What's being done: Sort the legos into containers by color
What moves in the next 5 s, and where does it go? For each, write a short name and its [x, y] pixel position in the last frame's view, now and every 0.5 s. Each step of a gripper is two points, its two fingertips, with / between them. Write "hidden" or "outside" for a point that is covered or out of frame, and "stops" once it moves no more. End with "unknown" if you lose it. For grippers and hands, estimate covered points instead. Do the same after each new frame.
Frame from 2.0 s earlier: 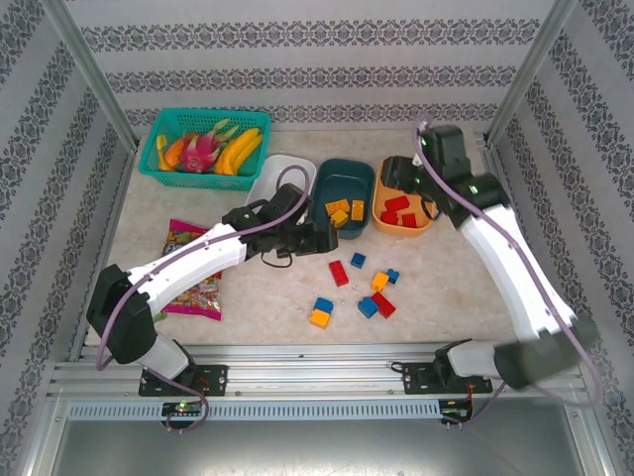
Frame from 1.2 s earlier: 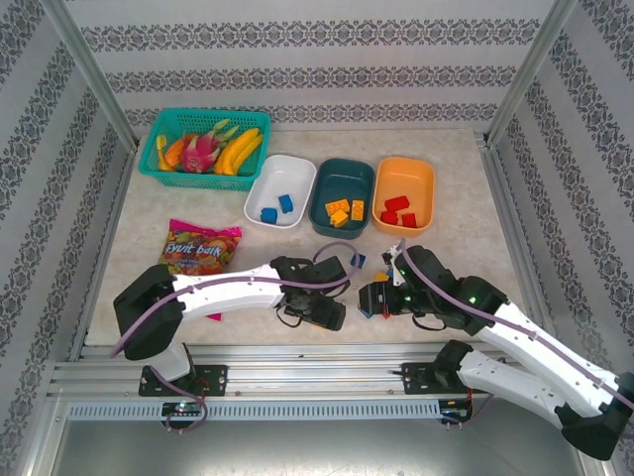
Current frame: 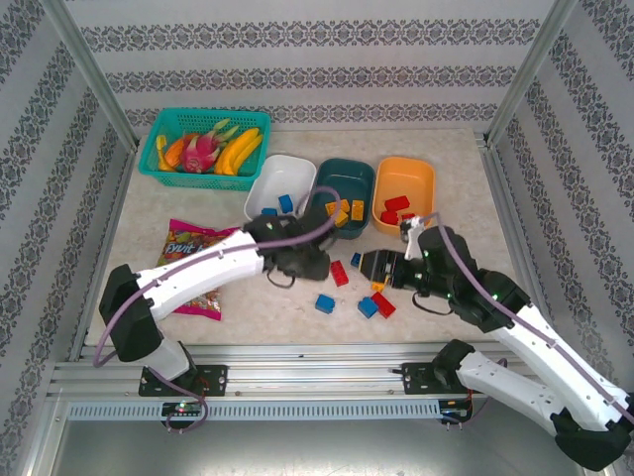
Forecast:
blue lego brick: [325, 303] [325, 303] [325, 303] [325, 303] [325, 303] [325, 303] hidden hidden hidden hidden [287, 216]
robot's left gripper: [304, 269]/[320, 272] [317, 192]/[332, 191] [330, 186]/[343, 185] [327, 194]/[349, 191] [317, 177]/[345, 173] [303, 279]/[331, 287] [310, 296]/[336, 305] [320, 297]/[333, 303] [298, 228]/[312, 228] [283, 209]/[296, 206] [281, 215]/[294, 212]
robot's right gripper: [361, 262]/[380, 265] [373, 176]/[387, 190] [376, 163]/[387, 180] [376, 163]/[387, 180] [388, 183]/[406, 194] [373, 283]/[393, 286] [372, 291]/[393, 296] [375, 288]/[395, 294] [361, 246]/[380, 252] [341, 208]/[360, 218] [334, 201]/[352, 212]

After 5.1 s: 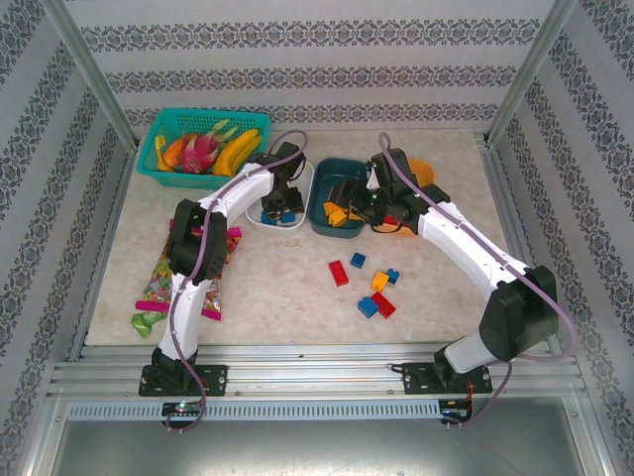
red lego brick: [339, 273] [339, 273] [339, 273] [339, 273] [341, 270] [366, 233] [389, 199] [391, 187] stops
robot's left gripper: [280, 217]/[296, 213] [273, 211]/[299, 205] [268, 240]/[298, 233] [234, 279]/[264, 268] [233, 279]/[262, 267] [243, 267]/[273, 254] [310, 213]/[341, 201] [339, 189]/[370, 180] [339, 192]/[370, 183] [321, 202]/[351, 195] [333, 248]/[361, 250]
robot's right gripper: [333, 199]/[352, 210] [321, 192]/[341, 199] [333, 235]/[355, 232] [330, 280]/[350, 274] [332, 277]/[345, 273] [336, 264]/[345, 262] [384, 188]/[394, 191] [389, 178]/[398, 181] [384, 176]/[399, 183] [395, 143]/[413, 151] [399, 253]/[421, 267]

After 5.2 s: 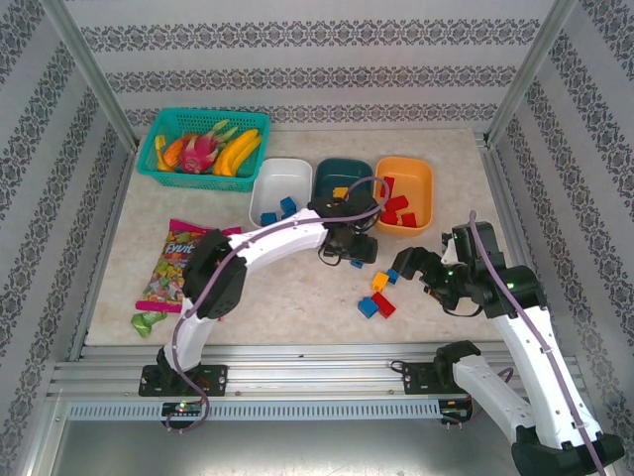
small blue lego brick: [358, 260] hidden hidden hidden hidden hidden hidden [273, 204] stops
robot's left gripper: [342, 252]/[367, 256] [345, 255]/[367, 261] [351, 259]/[363, 263] [337, 246]/[348, 248] [275, 199]/[285, 199] [265, 199]/[274, 199] [262, 201]/[280, 201] [275, 188]/[302, 187] [348, 263]/[374, 271] [352, 298]/[378, 312] [355, 306]/[375, 320]
robot's right gripper: [396, 268]/[424, 288] [397, 272]/[423, 293] [398, 272]/[423, 293] [389, 262]/[412, 280] [344, 228]/[367, 242] [333, 209]/[355, 224] [335, 211]/[357, 226] [368, 217]/[393, 232] [404, 269]/[432, 285] [407, 283]/[435, 299] [407, 295]/[434, 313]

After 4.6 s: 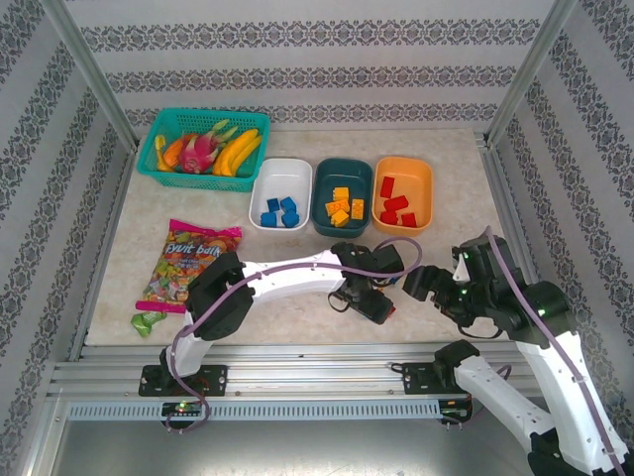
robot's left gripper: [353, 300]/[378, 315] [358, 305]/[376, 319] [361, 304]/[371, 312] [317, 242]/[329, 245] [286, 190]/[298, 188] [287, 191]/[301, 189] [284, 189]/[306, 185] [331, 208]/[358, 212] [367, 277]/[392, 289] [376, 278]/[393, 287] [374, 272]/[384, 278]
robot's right gripper: [407, 287]/[435, 303] [407, 295]/[434, 314] [407, 295]/[433, 313] [396, 237]/[417, 255] [355, 190]/[373, 211] [354, 179]/[372, 200] [358, 180]/[378, 201] [398, 226]/[424, 242] [416, 279]/[443, 294] stops

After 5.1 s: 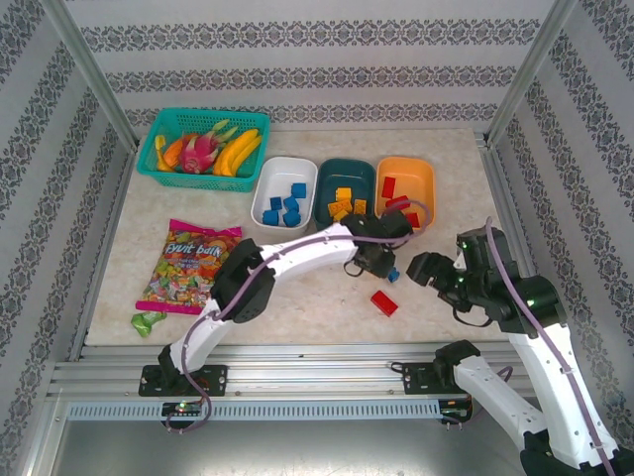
red lego brick: [384, 303] [384, 303] [384, 303] [384, 303] [384, 303] [384, 303] [384, 303] [384, 303] [383, 303] [392, 254] [405, 195]
robot's left gripper: [373, 263]/[383, 268] [354, 186]/[365, 188] [337, 176]/[348, 174] [338, 173]/[350, 171] [334, 178]/[353, 174] [336, 155]/[363, 153] [287, 278]/[313, 281] [280, 290]/[305, 292] [280, 292]/[305, 295] [297, 272]/[324, 273] [330, 215]/[358, 210]
robot's right gripper: [412, 270]/[437, 287] [388, 207]/[408, 224] [384, 183]/[401, 203] [384, 183]/[401, 203] [384, 188]/[402, 207] [380, 249]/[408, 257] [371, 297]/[401, 295] [368, 302]/[393, 299] [373, 307]/[387, 305] [373, 249]/[383, 249] [404, 188]/[413, 190]

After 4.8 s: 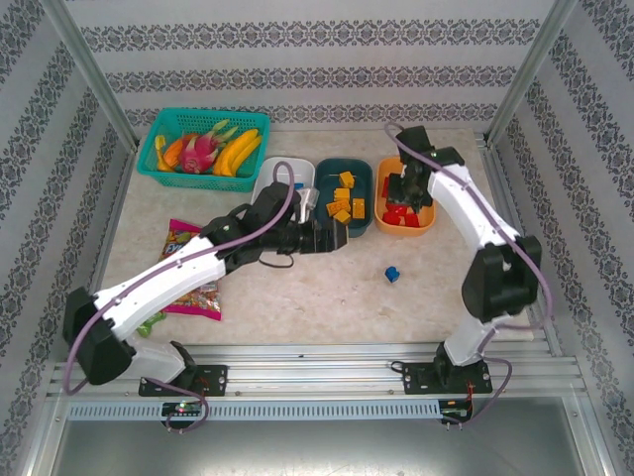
red lego brick: [401, 205] [410, 183] stops
robot's left gripper: [317, 239]/[345, 236] [338, 188]/[369, 181] [342, 171]/[374, 164] [333, 174]/[367, 167] [357, 223]/[388, 225] [381, 268]/[409, 264] [389, 274]/[408, 267] [389, 276]/[399, 272] [385, 271]/[391, 269] [330, 193]/[337, 191] [280, 173]/[285, 171]
robot's right gripper: [396, 201]/[406, 202] [406, 178]/[415, 180] [402, 182]/[414, 185] [406, 160]/[424, 167] [433, 208]/[453, 223] [423, 284]/[445, 301] [420, 294]/[442, 312] [420, 294]/[442, 312] [419, 291]/[440, 308] [399, 258]/[416, 274] [356, 209]/[374, 224]

